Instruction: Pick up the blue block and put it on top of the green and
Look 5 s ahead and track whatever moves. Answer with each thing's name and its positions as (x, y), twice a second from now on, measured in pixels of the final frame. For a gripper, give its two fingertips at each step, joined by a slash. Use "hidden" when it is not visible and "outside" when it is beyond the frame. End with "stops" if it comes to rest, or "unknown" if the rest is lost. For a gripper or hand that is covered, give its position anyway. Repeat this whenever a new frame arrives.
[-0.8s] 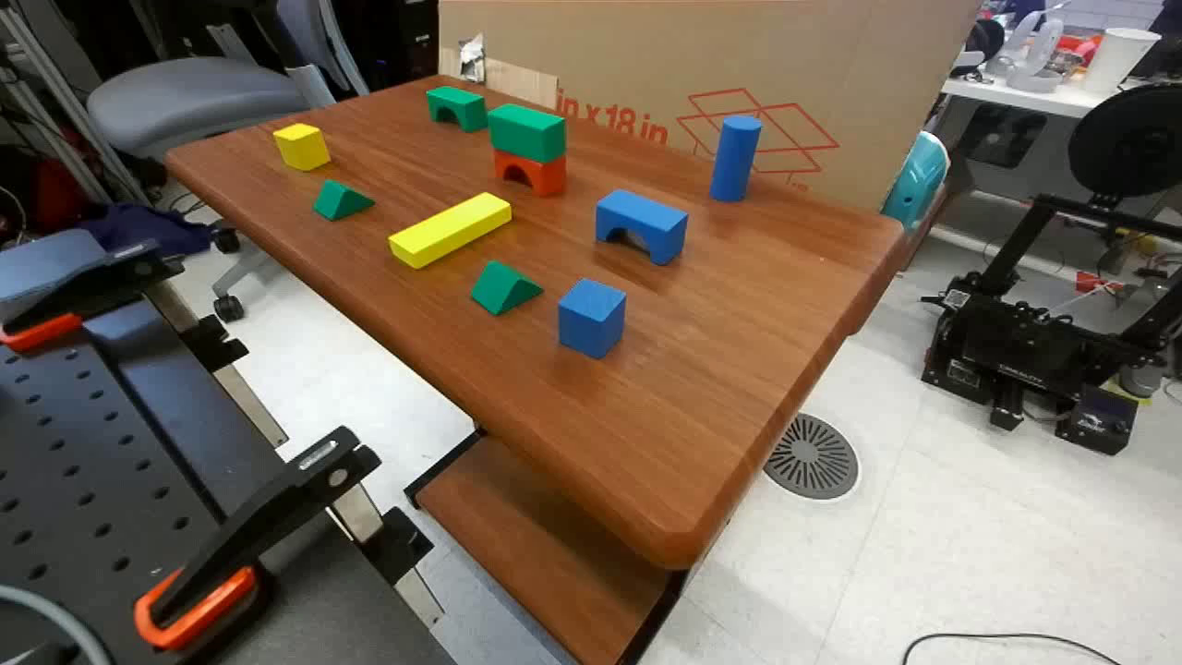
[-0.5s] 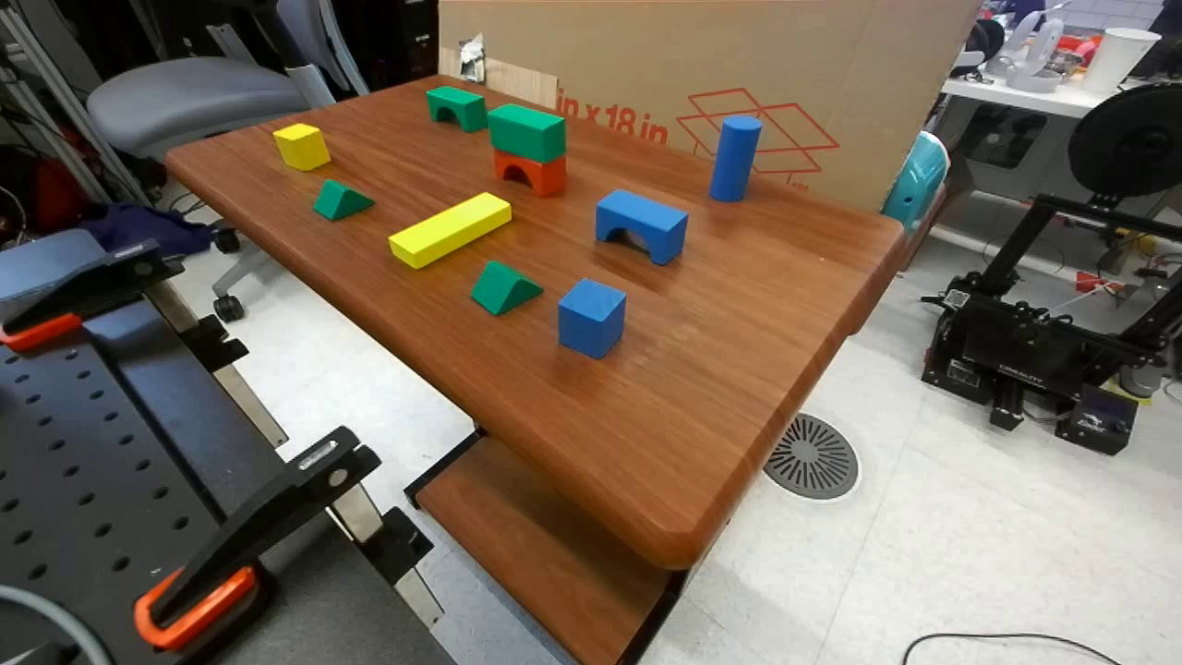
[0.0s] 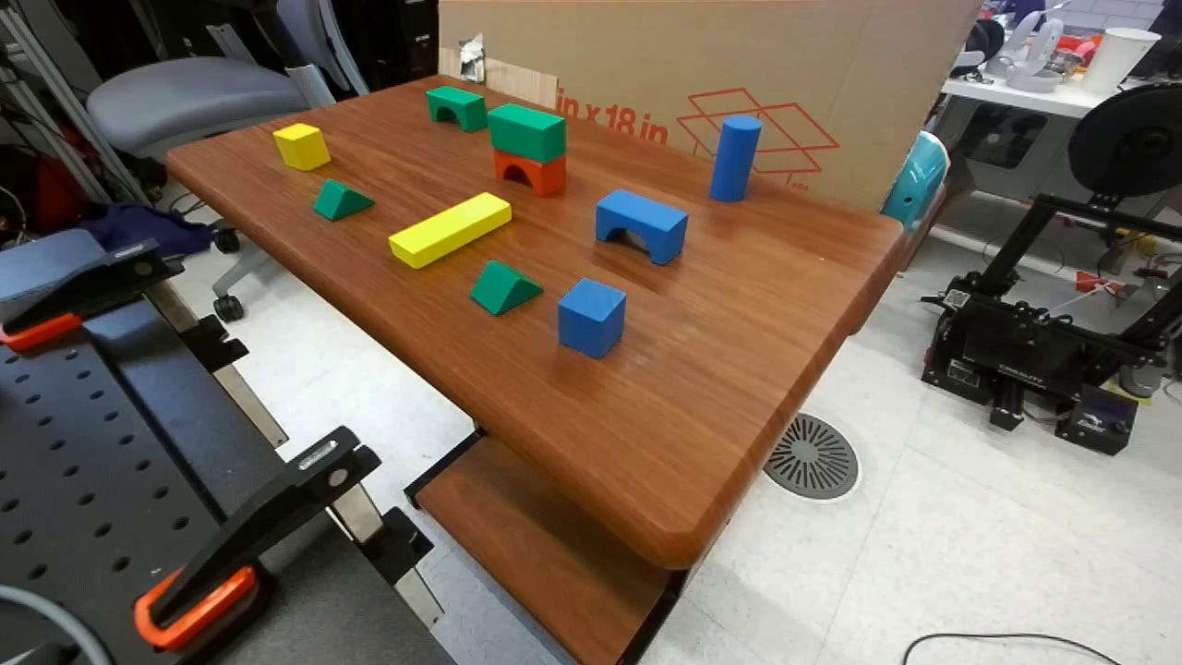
gripper: outside outside outside outside outside outside (627, 30)/(469, 15) (678, 148)/(538, 119) (690, 213)/(564, 179) (700, 239)/(585, 203) (694, 241)/(589, 207)

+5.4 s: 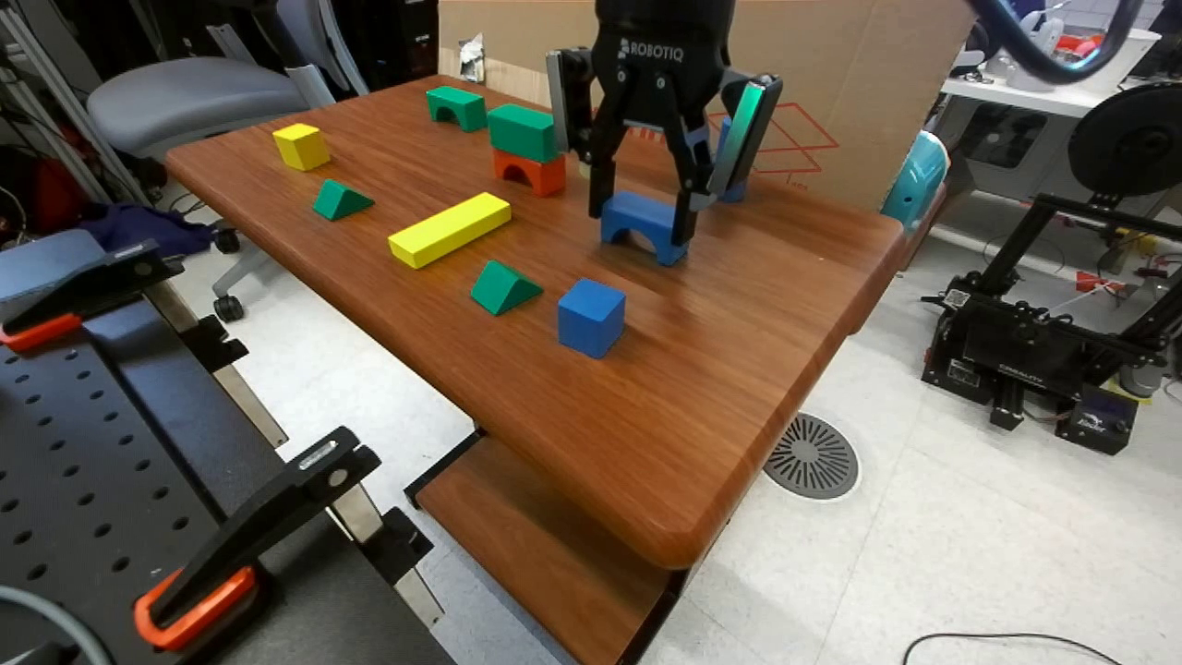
blue arch block: (643, 224) (610, 197) (585, 68) (552, 37) (520, 48) (516, 66) (521, 80) (532, 86) stops
gripper: (674, 244)/(603, 220) (639, 219)/(569, 197) (616, 77)/(549, 56) (573, 50)/(514, 30) (537, 61)/(481, 43) (536, 76)/(479, 61) (539, 88)/(483, 75) (552, 94)/(497, 81) (551, 99)/(496, 86) (546, 97)/(492, 85) (559, 90)/(482, 73)

